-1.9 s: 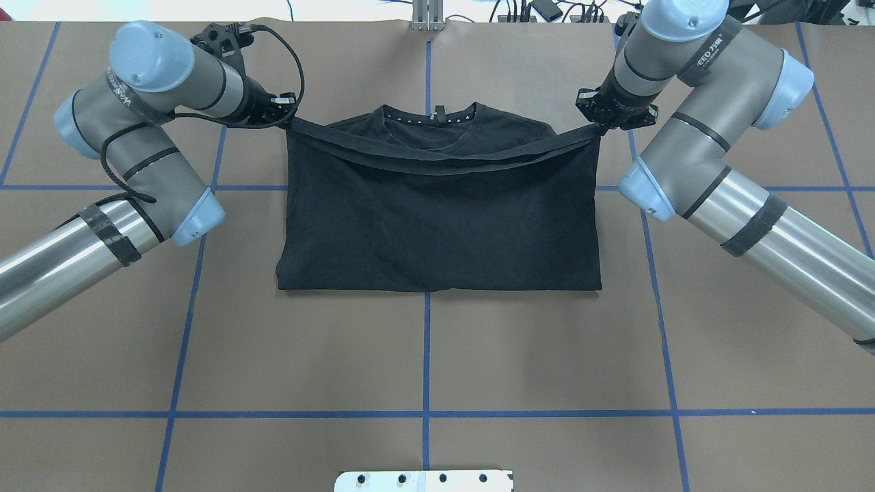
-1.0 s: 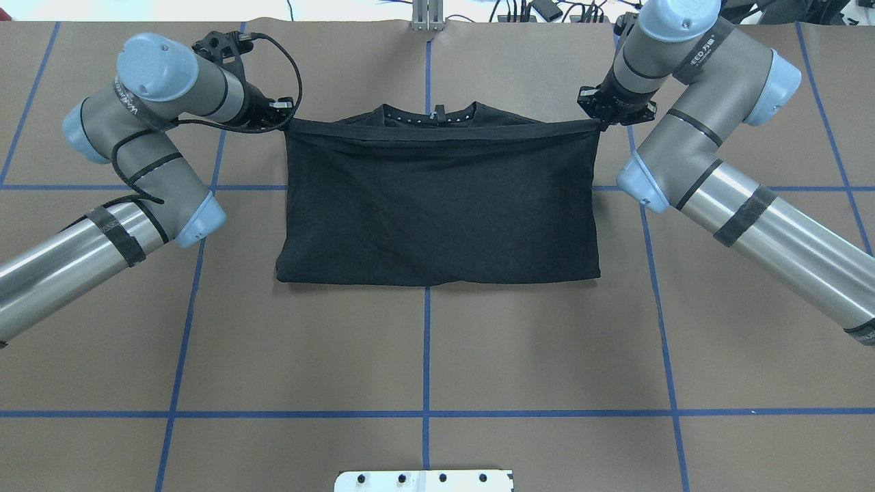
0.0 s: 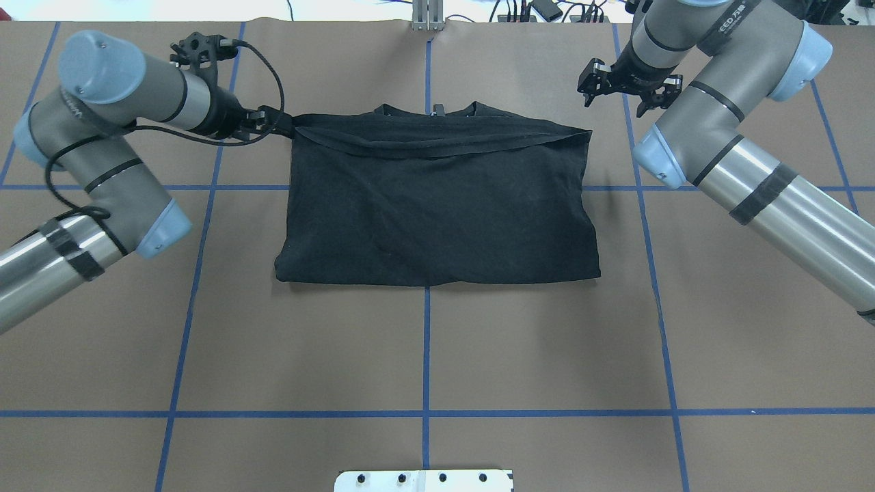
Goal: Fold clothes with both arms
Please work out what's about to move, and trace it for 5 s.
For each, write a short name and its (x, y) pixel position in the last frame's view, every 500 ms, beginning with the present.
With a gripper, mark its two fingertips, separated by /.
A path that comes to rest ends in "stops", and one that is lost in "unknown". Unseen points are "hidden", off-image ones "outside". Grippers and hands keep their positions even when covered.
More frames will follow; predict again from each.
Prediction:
black T-shirt: (437, 200) (437, 200) (437, 200) (437, 200) (437, 200) (437, 200) (437, 200) (434, 196) (402, 187) (370, 162) (351, 148)
robot's left gripper: (251, 137)/(293, 135) (255, 183)/(295, 183) (267, 262)/(306, 262) (282, 284)/(313, 282) (281, 276)/(306, 275) (273, 274)/(301, 272) (285, 275)/(296, 274) (281, 257)/(282, 257) (231, 184)/(233, 185) (224, 86)/(226, 87) (218, 54)/(220, 55)
robot's right gripper: (589, 106)/(635, 115) (598, 116)/(647, 124) (601, 126)/(650, 133) (602, 126)/(651, 133) (600, 125)/(650, 133) (598, 124)/(647, 132) (597, 124)/(647, 132) (597, 126)/(646, 133) (593, 130)/(643, 137) stops

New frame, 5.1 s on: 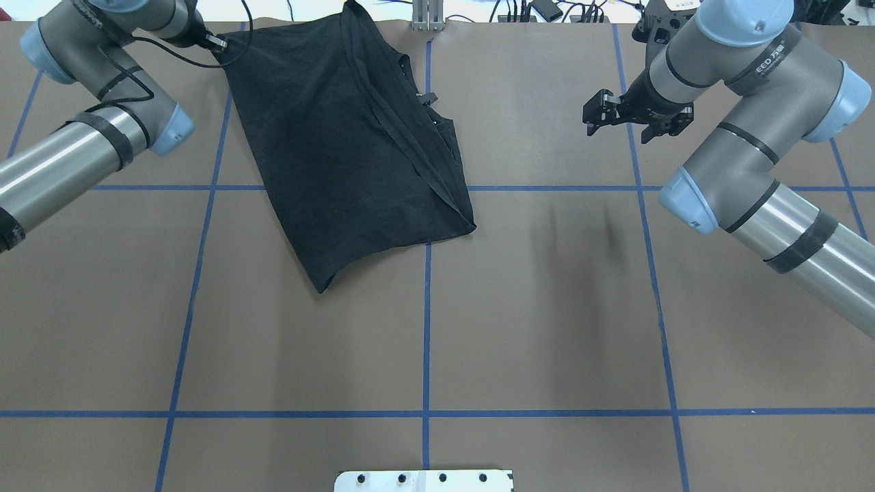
black T-shirt: (347, 145) (347, 145) (347, 145) (347, 145) (347, 145) (347, 145) (347, 145) (348, 144) (351, 144) (359, 201) (352, 256)
robot's left gripper: (213, 45)/(218, 47) (184, 28)/(222, 45) (191, 75)/(231, 81) (235, 183)/(274, 175) (271, 235)/(310, 219) (292, 259)/(329, 239) (312, 281)/(345, 261) (331, 276)/(347, 266) (357, 277)/(358, 276) (373, 353)/(374, 352) (311, 409)/(313, 409)
robot's right gripper: (590, 132)/(639, 139) (584, 133)/(633, 140) (581, 136)/(630, 142) (579, 136)/(628, 143) (571, 138)/(621, 147) stops

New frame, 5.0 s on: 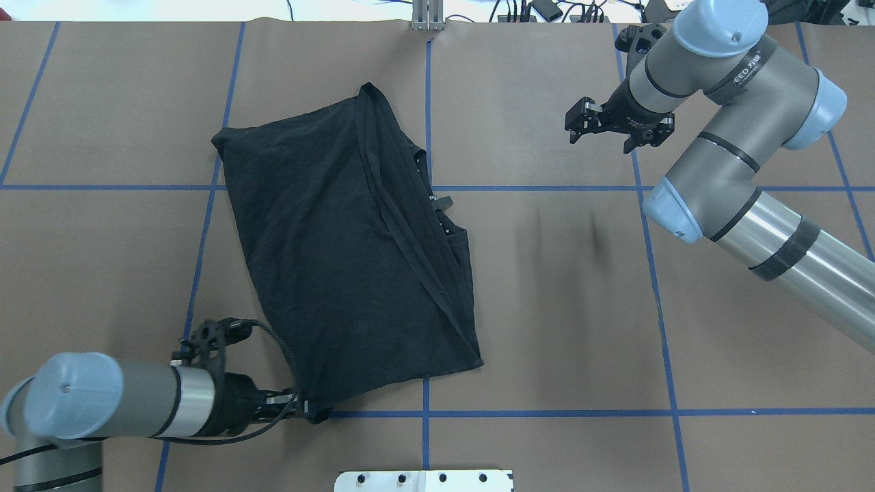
black T-shirt: (353, 256) (337, 264) (335, 265) (335, 265) (335, 265) (335, 265) (335, 265) (335, 265) (335, 265) (335, 265) (345, 275)
robot's left gripper: (315, 408)/(317, 407) (262, 419)/(264, 419) (235, 396)/(265, 401) (223, 351)/(260, 357) (224, 314)/(262, 317) (205, 282)/(243, 288) (204, 278)/(242, 284) (207, 277)/(244, 283) stops
robot's right gripper: (573, 140)/(622, 149) (571, 139)/(620, 148) (562, 139)/(611, 147) (501, 165)/(551, 168) (430, 239)/(480, 232) (400, 303)/(446, 287) (406, 330)/(441, 305) (405, 345)/(437, 320) (413, 344)/(428, 331) (419, 336)/(419, 336) (437, 344)/(438, 344)

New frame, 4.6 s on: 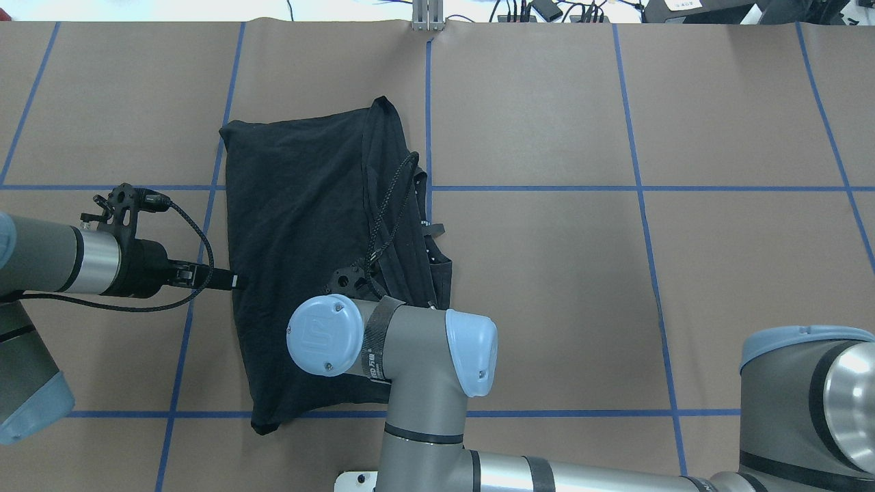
black T-shirt: (335, 265) (347, 277) (354, 284) stops
robot's left gripper: (209, 276)/(246, 282) (211, 275)/(249, 281) (213, 274)/(250, 280) (214, 274)/(251, 280) (218, 272)/(256, 279) (219, 272)/(257, 278) (219, 272)/(257, 278) (221, 271)/(259, 277) (222, 271)/(259, 277) (223, 275)/(260, 280) (235, 291)/(273, 282)
robot's right gripper: (419, 335)/(420, 335) (442, 348)/(442, 348) (457, 369)/(458, 369) (439, 354)/(479, 342) (413, 306)/(463, 294) (403, 287)/(450, 272) (412, 284)/(457, 266) (426, 267)/(470, 247) (456, 267)/(501, 246) (465, 264)/(515, 246) (433, 254)/(485, 260)

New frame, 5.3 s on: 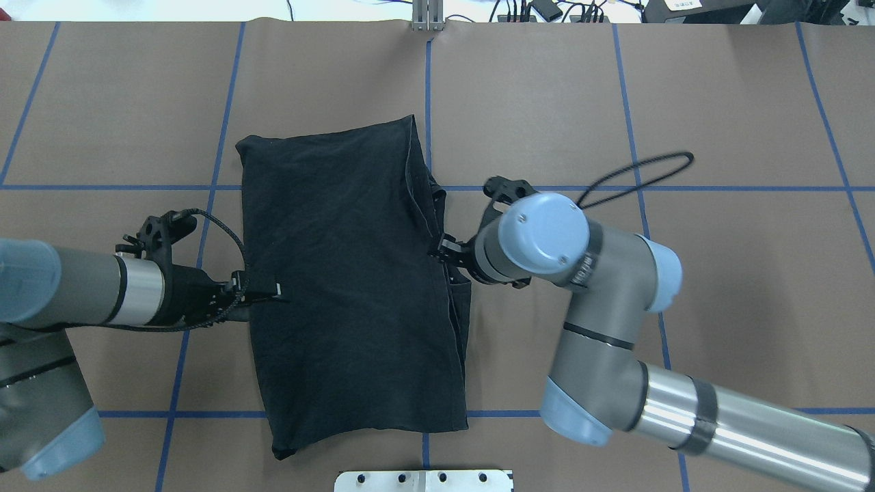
robot's left gripper: (251, 313)/(290, 296) (273, 369)/(309, 340) (269, 428)/(304, 390) (270, 457)/(304, 417) (283, 438)/(300, 416) (291, 433)/(296, 426) stops
robot's right gripper: (443, 259)/(492, 277) (448, 274)/(491, 304) (445, 276)/(488, 307) (444, 278)/(487, 308) (442, 280)/(485, 311) (439, 294)/(483, 323) (435, 329)/(479, 355) (440, 332)/(478, 354) (441, 335)/(466, 350) (445, 340)/(461, 349) (449, 342)/(453, 345)

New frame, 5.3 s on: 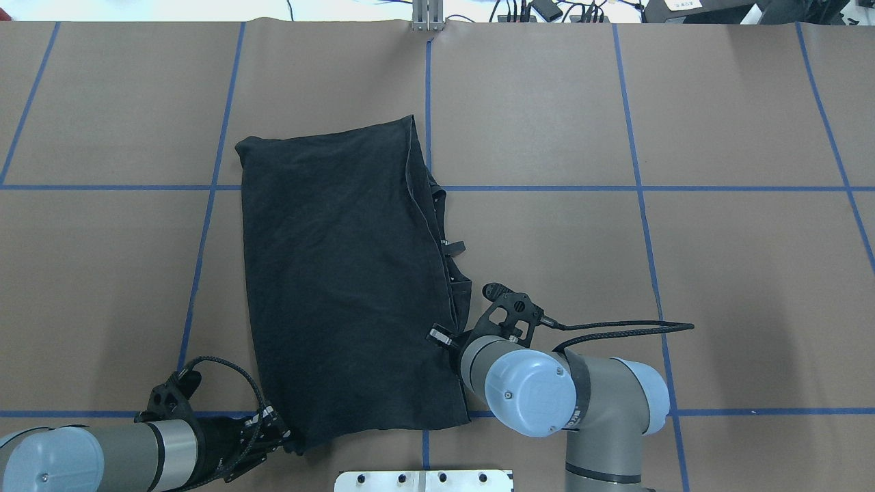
black T-shirt: (354, 284) (378, 318) (392, 309) (406, 294) (400, 273) (401, 259) (403, 253) (405, 250) (406, 245) (404, 240) (402, 238)
robot's left gripper: (296, 433)/(297, 432) (303, 445)/(304, 444) (300, 442)/(301, 441) (335, 358)/(335, 357) (332, 295)/(333, 294) (319, 264)/(320, 263) (322, 239)/(323, 238) (315, 224)/(316, 223) (314, 209)/(315, 209) (296, 197)/(312, 186) (269, 186)/(310, 162)
robot's right gripper: (451, 342)/(453, 343) (469, 384)/(471, 385) (487, 399)/(489, 400) (501, 334)/(503, 336) (484, 289)/(486, 290) (493, 259)/(495, 260) (480, 231)/(482, 232) (480, 214)/(482, 215) (475, 201)/(477, 202) (470, 177)/(482, 184) (444, 147)/(489, 172)

